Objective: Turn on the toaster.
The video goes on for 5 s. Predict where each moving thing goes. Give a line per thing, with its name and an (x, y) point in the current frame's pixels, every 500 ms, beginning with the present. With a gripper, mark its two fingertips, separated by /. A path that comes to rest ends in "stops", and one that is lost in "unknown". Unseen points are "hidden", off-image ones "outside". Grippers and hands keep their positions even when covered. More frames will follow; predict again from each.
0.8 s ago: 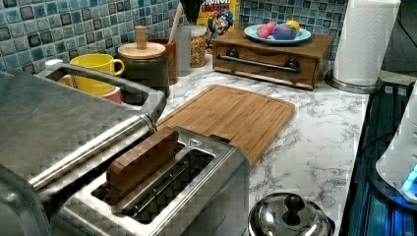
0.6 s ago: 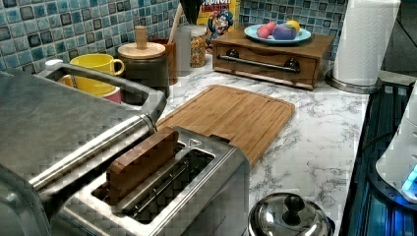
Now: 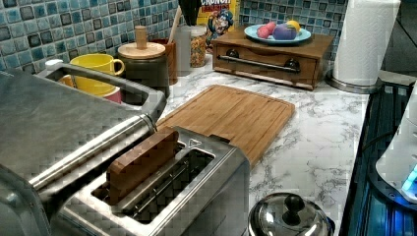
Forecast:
black robot gripper: (190, 24)/(194, 24) (197, 42)/(201, 42) (218, 80)/(222, 80) (225, 99)/(230, 98) (223, 105)/(227, 105) (221, 112)/(224, 112) (222, 121)/(225, 120) (215, 126)/(219, 125) (215, 123)/(219, 123) (220, 125)/(225, 125) (221, 133)/(226, 133)

